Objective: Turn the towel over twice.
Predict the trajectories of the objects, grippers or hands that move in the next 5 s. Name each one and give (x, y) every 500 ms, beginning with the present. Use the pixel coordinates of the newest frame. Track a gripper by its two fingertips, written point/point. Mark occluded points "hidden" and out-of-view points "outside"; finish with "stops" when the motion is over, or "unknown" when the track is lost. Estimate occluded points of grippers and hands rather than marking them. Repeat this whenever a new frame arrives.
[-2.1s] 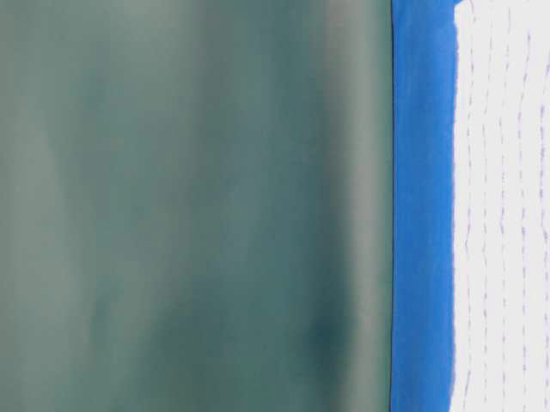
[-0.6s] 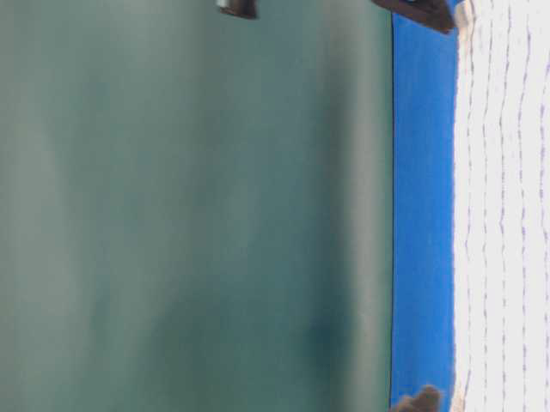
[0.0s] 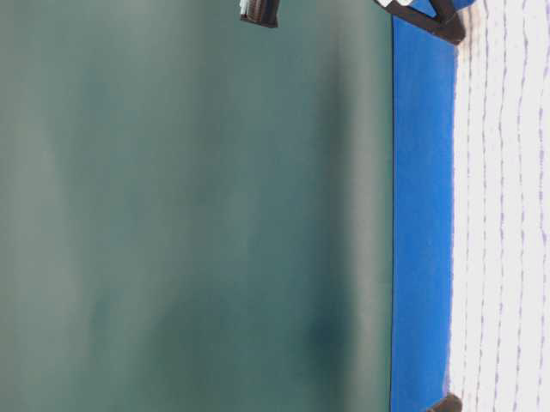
white towel with blue stripes: (521, 208) (493, 208) (377, 204) (291, 200) (330, 205) (435, 206) (503, 215) (510, 215) stops
left gripper: (460, 403)/(455, 397) (424, 398)/(419, 393) (243, 376)/(239, 372) (160, 378)/(155, 375) (162, 383)/(157, 380) outside outside outside outside outside outside
right gripper: (463, 36)/(458, 42) (419, 33)/(415, 39) (258, 22)/(254, 27) (159, 12)/(155, 17) (158, 11)/(154, 16) outside outside outside outside outside outside

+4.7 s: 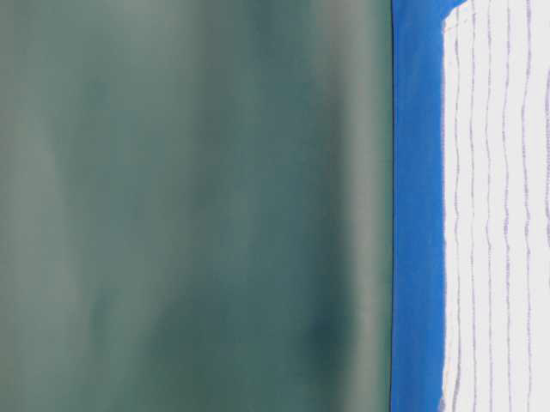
white towel with blue stripes: (510, 215) (510, 215) (510, 215) (510, 215) (510, 215) (509, 214) (440, 209) (380, 203) (394, 201) (408, 199) (431, 199)
left gripper: outside outside outside (403, 400)/(396, 394) (449, 393)/(442, 386) (451, 395)/(445, 389) (341, 377)/(336, 372) (239, 360)/(234, 355) outside outside outside
right gripper: outside outside outside (418, 18)/(413, 26) (450, 30)/(445, 37) (449, 28)/(444, 34) (352, 24)/(348, 31) (260, 23)/(255, 30) outside outside outside

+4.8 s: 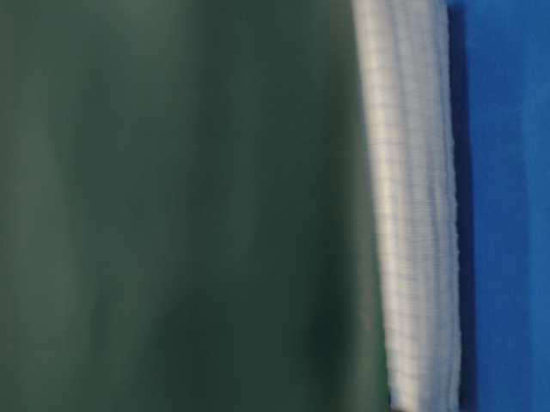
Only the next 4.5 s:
white towel with blue stripes: (416, 197) (453, 201) (490, 205) (504, 206) stops

